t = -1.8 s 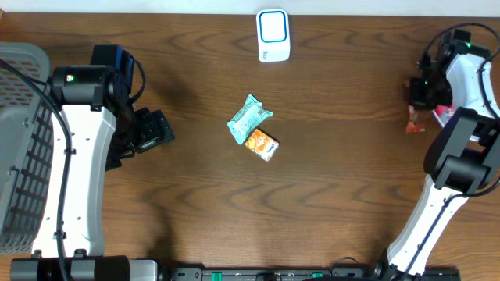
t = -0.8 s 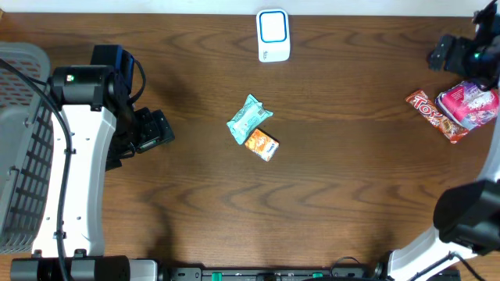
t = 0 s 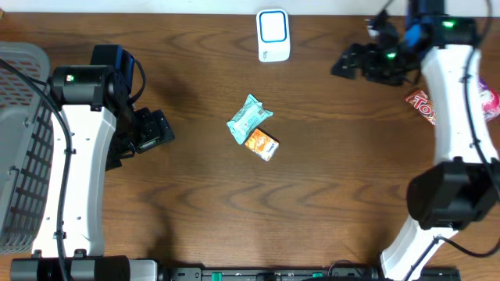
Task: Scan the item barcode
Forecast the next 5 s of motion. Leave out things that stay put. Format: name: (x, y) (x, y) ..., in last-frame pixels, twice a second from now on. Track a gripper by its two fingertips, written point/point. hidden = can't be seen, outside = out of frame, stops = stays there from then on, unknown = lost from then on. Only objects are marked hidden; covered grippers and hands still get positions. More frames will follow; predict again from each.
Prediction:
teal wipes packet: (248, 119) (248, 119) (248, 119) (248, 119) (248, 119) (247, 123) (253, 116) (276, 119) (303, 125) (314, 128) (317, 128)
robot's right gripper: (331, 71)/(363, 77) (267, 81)/(297, 83) (241, 89)/(271, 86) (237, 98)/(261, 97) (234, 103)/(258, 108) (237, 122)/(254, 127) (249, 118)/(256, 120) (288, 115)/(295, 115) (292, 120)/(323, 118) (299, 132)/(324, 126) (311, 139)/(329, 132)

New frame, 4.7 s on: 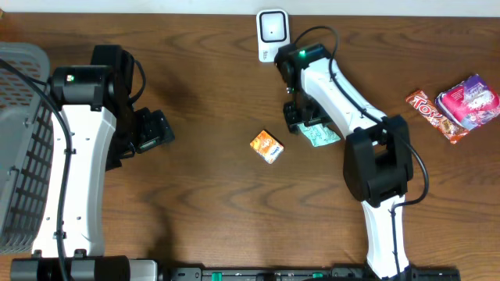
teal wipes packet: (314, 128) (319, 129) (290, 115) (283, 104) (292, 111) (292, 112) (292, 112) (292, 112) (292, 112) (289, 107) (282, 75)
robot's right gripper: (299, 134)/(322, 127) (321, 135)/(327, 132) (298, 124)/(300, 124) (282, 112)/(285, 112) (305, 118)/(312, 123) (322, 124)/(334, 130) (300, 107)/(326, 111) (301, 100)/(331, 106) (292, 107)/(312, 115) (288, 114)/(288, 114) (279, 57)/(279, 57)

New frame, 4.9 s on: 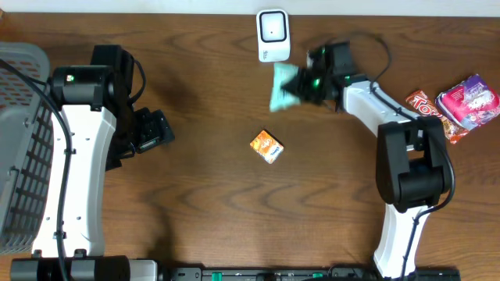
red candy bar: (436, 116) (436, 116) (436, 116) (436, 116) (436, 116) (438, 122) (440, 126) stops
teal wipes packet: (285, 87) (270, 30) (266, 15) (287, 17) (348, 37) (398, 65) (425, 82) stops
robot's right gripper: (282, 77)/(282, 77) (268, 33)/(268, 33) (268, 3)/(268, 3) (284, 17)/(284, 17) (347, 37)/(347, 38) (424, 65)/(444, 78) (411, 69)/(440, 85) (374, 83)/(405, 102) (301, 98)/(332, 108) (259, 133)/(292, 125) (268, 138)/(292, 130)

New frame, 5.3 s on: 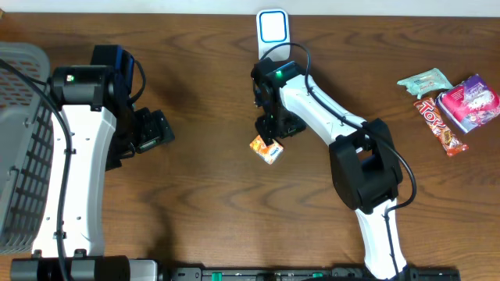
small orange tissue pack: (266, 148) (266, 149) (266, 119) (272, 47) (273, 16) (284, 20) (347, 44) (405, 75) (410, 94) stops
robot's right gripper: (268, 145)/(289, 136) (268, 146)/(269, 146) (266, 120)/(266, 120) (277, 41)/(277, 41) (278, 13)/(278, 13) (281, 21)/(281, 21) (357, 49)/(357, 49) (423, 86)/(425, 86) (409, 94)/(445, 93) (423, 52)/(468, 61) (442, 40)/(498, 60)

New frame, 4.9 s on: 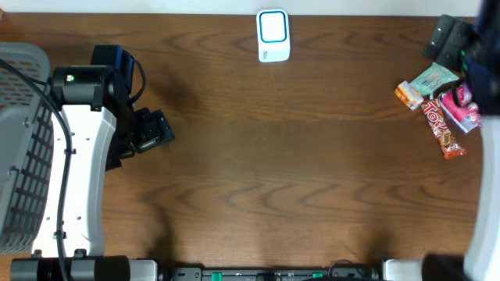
robot's right gripper: (442, 35)/(498, 54) (395, 101)/(451, 113) (352, 169)/(398, 174) (348, 174)/(394, 178) (348, 174)/(394, 178) (363, 180)/(409, 186) (371, 179)/(414, 182) (360, 176)/(400, 176) (355, 164)/(392, 161) (349, 161)/(384, 158) (348, 162)/(385, 158)

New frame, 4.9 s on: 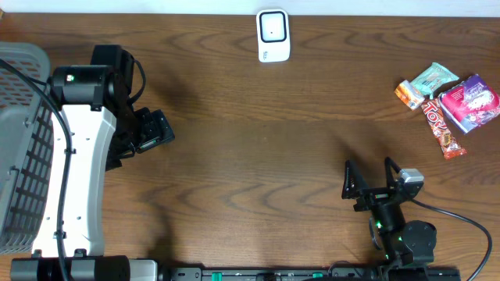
robot's left gripper: (122, 159)/(165, 143) (122, 159)/(165, 143) (122, 159)/(165, 143) (122, 159)/(165, 143) (122, 159)/(165, 143) (119, 154)/(162, 138) (114, 163)/(156, 145) (129, 184)/(166, 168) (147, 167)/(181, 158) (155, 169)/(189, 167) (146, 154)/(185, 158)

